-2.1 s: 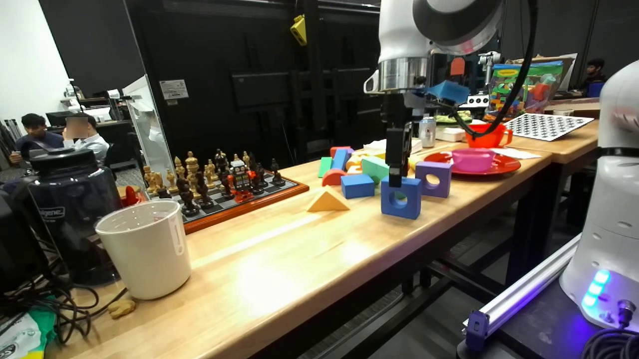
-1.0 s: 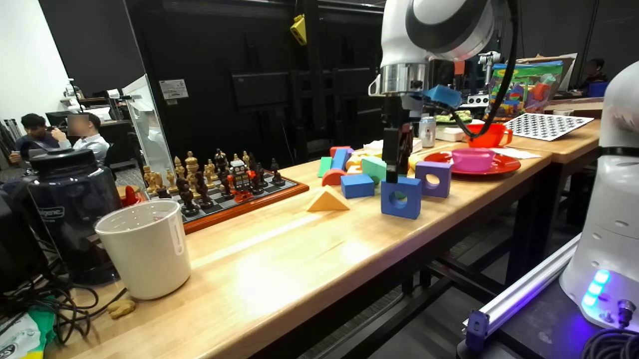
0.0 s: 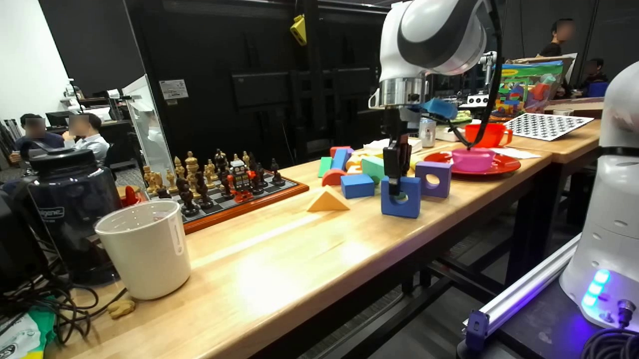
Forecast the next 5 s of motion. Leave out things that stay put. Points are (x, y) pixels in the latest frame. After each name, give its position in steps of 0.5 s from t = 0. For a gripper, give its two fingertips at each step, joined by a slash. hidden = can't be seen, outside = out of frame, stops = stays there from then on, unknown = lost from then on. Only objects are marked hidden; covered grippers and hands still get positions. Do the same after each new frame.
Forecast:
blue block with hole: (401, 197) (401, 190) (414, 159) (411, 120) (405, 97) (401, 96) (395, 102) (381, 109) (383, 115) (392, 116) (401, 113)
robot gripper: (394, 194)/(399, 187) (393, 187)/(398, 181) (404, 156)/(410, 152) (401, 114)/(408, 113) (395, 90)/(402, 91) (391, 89)/(400, 91) (385, 96)/(395, 98) (370, 101)/(383, 105) (372, 107)/(387, 110) (381, 109)/(396, 111) (389, 107)/(404, 109)

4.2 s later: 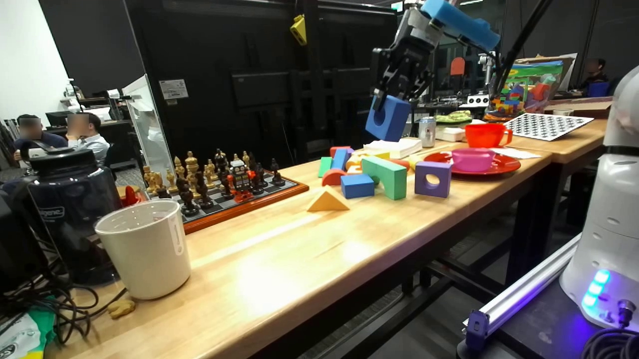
blue block with hole: (387, 118) (396, 115) (404, 112) (404, 110) (390, 114) (380, 122) (377, 131) (377, 139) (377, 143) stops
robot gripper: (376, 110)/(391, 113) (384, 108)/(399, 110) (392, 106)/(407, 108) (392, 105)/(407, 107) (379, 110)/(394, 111) (369, 119)/(384, 119) (366, 128)/(380, 128) (366, 135)/(380, 135) (364, 136)/(385, 137) (361, 134)/(392, 135) (358, 127)/(398, 129)

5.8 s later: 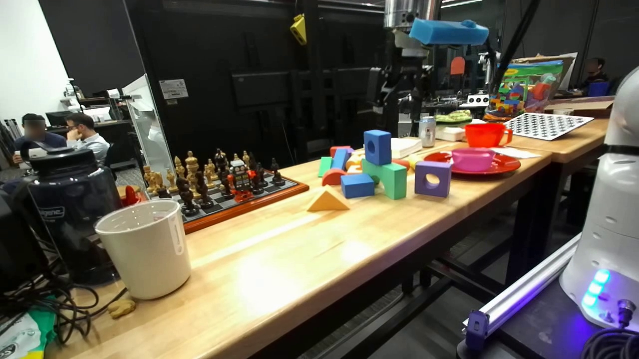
robot gripper: (377, 112)/(416, 118) (388, 123)/(420, 125) (398, 135)/(424, 132) (407, 145)/(428, 138) (416, 147)/(434, 139) (423, 143)/(439, 134) (425, 151)/(438, 141) (422, 159)/(433, 150) (419, 170)/(429, 161) (418, 174)/(428, 165) (420, 175)/(428, 167)

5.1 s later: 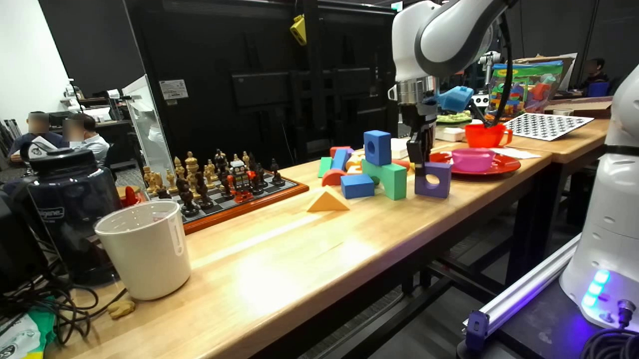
purple block with hole: (433, 179) (435, 179) (450, 165) (459, 153) (467, 141) (457, 141) (428, 136) (407, 124) (412, 105) (428, 86) (420, 77)
robot gripper: (420, 176)/(428, 168) (423, 175)/(428, 169) (436, 162)/(441, 157) (442, 148)/(448, 144) (448, 135)/(454, 132) (439, 134)/(446, 132) (410, 125)/(419, 125) (390, 112)/(402, 113) (395, 93)/(408, 94) (409, 75)/(423, 77) (401, 66)/(416, 68)

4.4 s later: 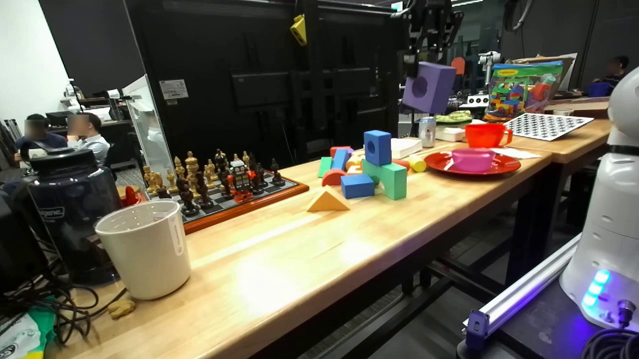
purple block with hole: (429, 88) (421, 78) (411, 71) (400, 74) (383, 84) (402, 97) (405, 90) (404, 84) (401, 81) (396, 81) (389, 81)
robot gripper: (410, 77)/(424, 79) (402, 68)/(417, 70) (392, 61)/(408, 63) (382, 64)/(398, 66) (367, 73)/(383, 76) (383, 87)/(399, 89) (387, 80)/(402, 82) (386, 75)/(401, 77) (383, 72)/(399, 74) (379, 73)/(394, 74) (373, 74)/(388, 75)

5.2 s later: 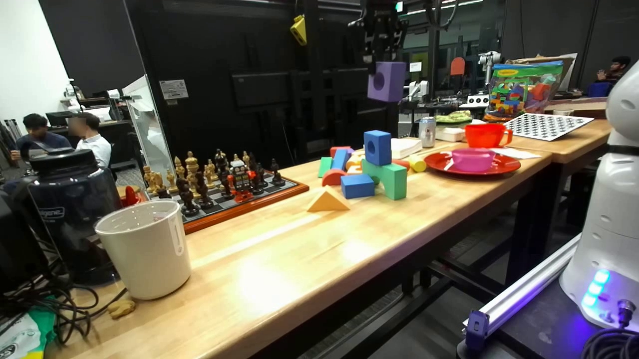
purple block with hole: (386, 82) (377, 85) (372, 90) (372, 97) (372, 106) (373, 114) stops
robot gripper: (370, 75)/(385, 76) (363, 78)/(377, 79) (358, 83)/(372, 83) (357, 90)/(371, 90) (358, 99)/(372, 99) (359, 107)/(373, 107) (356, 110)/(377, 110) (352, 103)/(384, 104) (352, 90)/(391, 91) (366, 80)/(409, 85) (372, 120)/(416, 123)

